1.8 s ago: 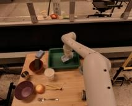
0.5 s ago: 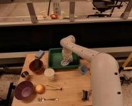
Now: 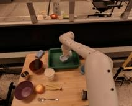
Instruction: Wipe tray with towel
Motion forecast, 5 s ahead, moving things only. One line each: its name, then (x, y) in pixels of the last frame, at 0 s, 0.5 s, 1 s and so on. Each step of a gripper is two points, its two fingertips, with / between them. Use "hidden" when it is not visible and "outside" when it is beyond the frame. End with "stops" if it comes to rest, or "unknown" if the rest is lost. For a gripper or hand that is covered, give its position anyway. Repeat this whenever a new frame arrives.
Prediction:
small white towel: (64, 58) (62, 61) (63, 62) (66, 60) (62, 60) (60, 63) (64, 60) (64, 60) (62, 61) (65, 62) (65, 59)
robot's right gripper: (65, 54)/(65, 54) (60, 57)/(59, 57) (64, 60)/(63, 59) (68, 56)/(68, 55) (62, 55)/(61, 54) (60, 59)/(60, 59) (67, 57)/(67, 56) (65, 54)/(64, 54) (62, 57)/(61, 57) (67, 58)/(66, 57) (66, 54)/(65, 54)

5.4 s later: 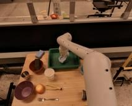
small white towel: (62, 59) (65, 62) (68, 62) (69, 62) stops
robot's right gripper: (63, 55)/(62, 55) (64, 59)/(63, 59) (70, 58)/(69, 58) stops

